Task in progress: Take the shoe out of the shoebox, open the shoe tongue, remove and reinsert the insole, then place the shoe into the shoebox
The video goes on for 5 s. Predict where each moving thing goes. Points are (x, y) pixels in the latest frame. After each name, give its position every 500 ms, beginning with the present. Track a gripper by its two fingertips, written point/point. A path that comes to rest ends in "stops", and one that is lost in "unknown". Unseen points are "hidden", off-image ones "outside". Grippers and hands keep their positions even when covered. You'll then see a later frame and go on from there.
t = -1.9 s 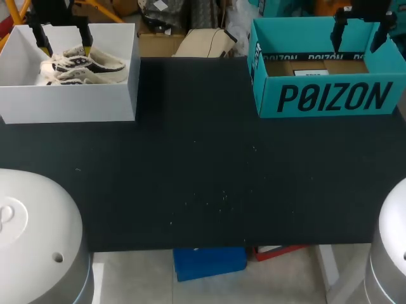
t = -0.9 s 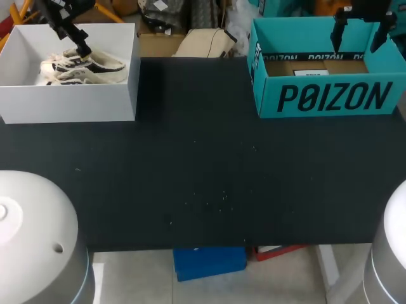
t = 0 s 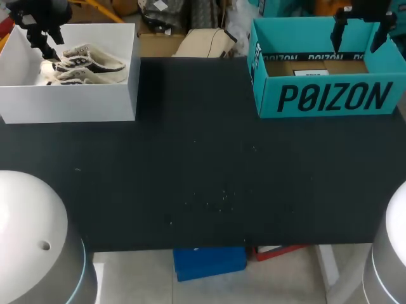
black and white canvas sneaker: (81, 92) (81, 92) (81, 92) (81, 92) (81, 92) (81, 91) (76, 71) (71, 49) (97, 49) (162, 92) (187, 127)
robot's left gripper: (61, 44)/(59, 60) (68, 41)/(65, 57) (78, 51)/(75, 63) (82, 65)/(80, 73) (84, 73)/(83, 82) (87, 84)/(87, 87) (83, 70)/(83, 70) (77, 43)/(76, 44) (104, 41)/(104, 42) (166, 80)/(166, 81) (201, 114)/(201, 116)

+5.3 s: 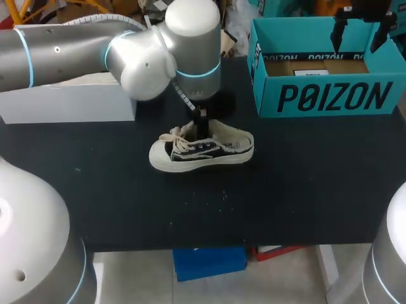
black and white canvas sneaker: (202, 149) (200, 161) stops
robot's left gripper: (205, 136)/(205, 137) (209, 142)/(208, 151) (203, 120)/(202, 147) (184, 116)/(182, 144) (184, 117)/(181, 145) (184, 117)/(181, 145) (184, 114)/(183, 142) (174, 129)/(169, 157) (160, 130)/(155, 157) stops
robot's right gripper: (337, 52)/(369, 52) (337, 52)/(369, 52) (337, 52)/(369, 52) (337, 52)/(369, 52) (337, 52)/(369, 52) (337, 52)/(369, 52) (337, 52)/(369, 52) (337, 52)/(369, 52) (337, 52)/(369, 52) (334, 68)/(361, 58) (334, 96)/(350, 76)

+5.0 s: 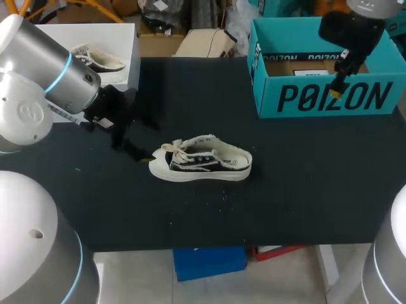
robot's right gripper: (334, 96)/(350, 76) (340, 109)/(339, 82) (315, 129)/(302, 100) (295, 155)/(284, 124) (284, 150)/(276, 120) (264, 161)/(260, 132) (252, 164)/(251, 136) (245, 169)/(245, 143) (240, 175)/(241, 149) (235, 175)/(237, 150) (234, 178)/(237, 153)

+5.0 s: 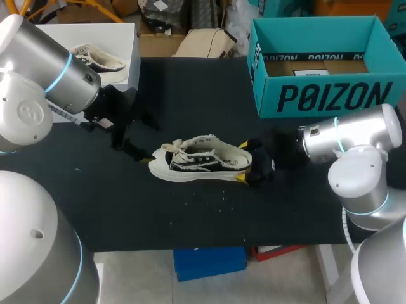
robot's left gripper: (160, 130)/(155, 157) (160, 130)/(155, 157) (162, 125)/(163, 151) (166, 126)/(178, 148) (170, 116)/(191, 130) (172, 118)/(201, 124) (185, 124)/(218, 128) (191, 132)/(222, 141) (192, 142)/(222, 153) (189, 147)/(217, 159) (193, 150)/(209, 158)

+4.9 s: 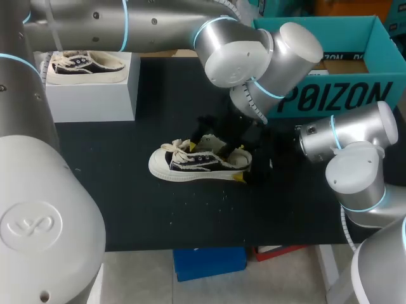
robot's left gripper: (191, 148)/(211, 159) (202, 152)/(203, 152) (203, 145)/(203, 145) (192, 141)/(193, 141) (177, 143)/(178, 143) (166, 147)/(167, 147) (148, 149)/(166, 150) (128, 150)/(160, 151) (119, 157)/(151, 157) (121, 160)/(152, 161) (134, 137)/(166, 145)

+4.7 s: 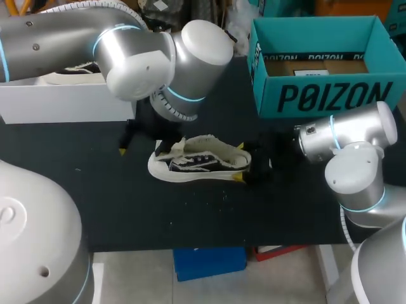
robot's left gripper: (126, 152)/(157, 155) (147, 126)/(169, 134) (187, 122)/(187, 122) (191, 122)/(191, 122) (202, 125)/(202, 125) (204, 137)/(204, 137) (204, 137)/(204, 137) (202, 142)/(202, 142) (206, 150)/(206, 150) (212, 163)/(212, 163) (214, 173)/(214, 173)

